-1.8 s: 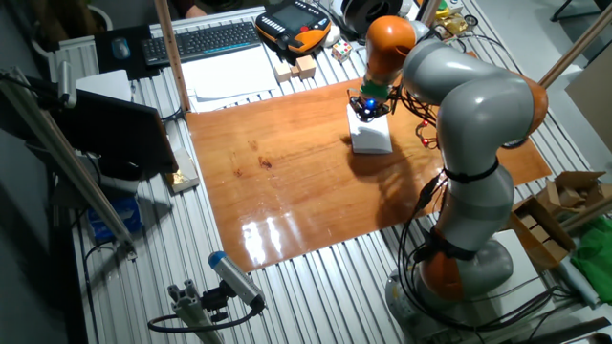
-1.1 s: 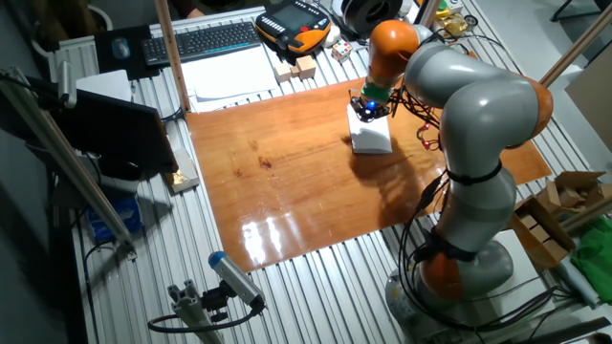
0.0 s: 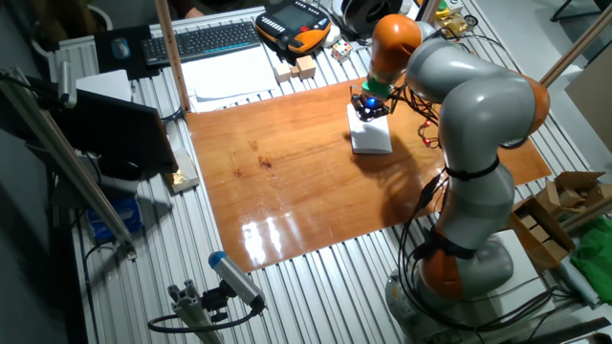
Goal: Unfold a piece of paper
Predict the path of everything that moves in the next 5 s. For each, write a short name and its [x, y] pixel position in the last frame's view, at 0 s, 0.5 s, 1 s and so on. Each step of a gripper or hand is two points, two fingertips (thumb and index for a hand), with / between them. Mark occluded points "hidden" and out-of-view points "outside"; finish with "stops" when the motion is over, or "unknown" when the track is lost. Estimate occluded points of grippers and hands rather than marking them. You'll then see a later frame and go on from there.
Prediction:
gripper: [363, 119]/[363, 119] [359, 115]/[359, 116] [357, 114]/[357, 114] [356, 113]/[356, 113] [354, 113]/[354, 113] [353, 112]/[354, 112] [353, 112]/[354, 112] [353, 112]/[353, 112] [350, 106]/[350, 106] [345, 103]/[352, 108] [344, 101]/[352, 108]

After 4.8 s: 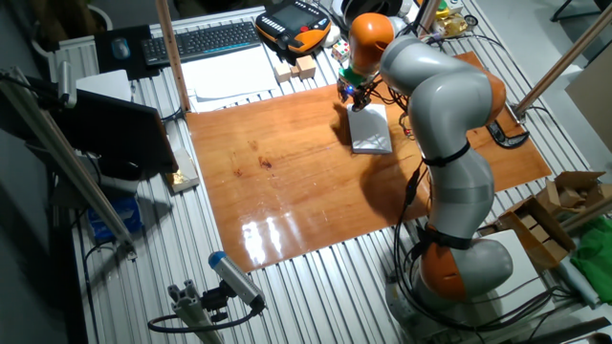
gripper: [344, 101]/[352, 108] [344, 102]/[353, 109] [343, 102]/[352, 109] [345, 103]/[354, 110] [349, 106]/[352, 109] [355, 106]/[355, 106] [361, 105]/[361, 105] [368, 105]/[368, 105] stops

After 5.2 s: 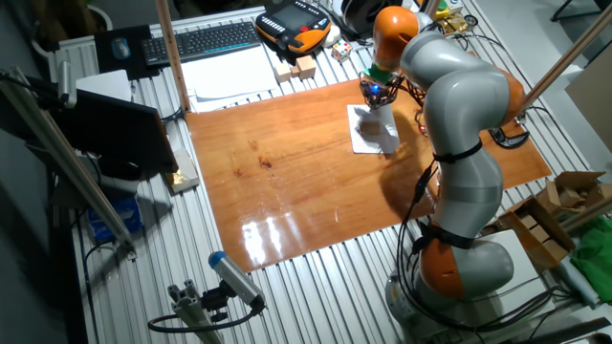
white sheet of paper: [373, 128] [376, 128] [379, 128] [383, 128] [390, 127] stops
gripper: [371, 105]/[371, 105] [381, 100]/[381, 100] [388, 101]/[388, 101] [391, 101]/[391, 102] [391, 101]/[396, 103] [392, 102]/[400, 105] [392, 104]/[397, 106] [389, 103]/[389, 103] stops

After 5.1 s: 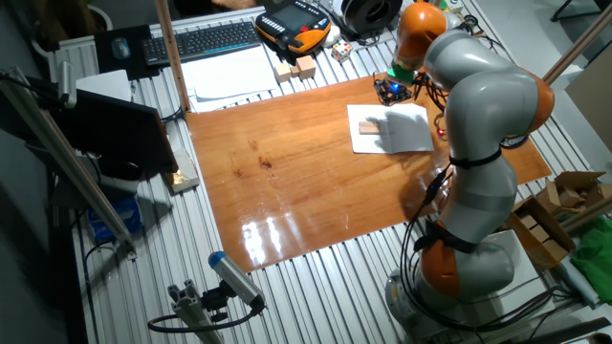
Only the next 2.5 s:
human hand: outside outside outside [231, 5]/[238, 10] [223, 5]/[230, 10] [213, 6]/[212, 13]
gripper: [384, 103]/[384, 103] [384, 103]/[384, 103] [384, 103]/[384, 103] [376, 99]/[376, 99] [369, 99]/[369, 99] [368, 100]/[368, 100]

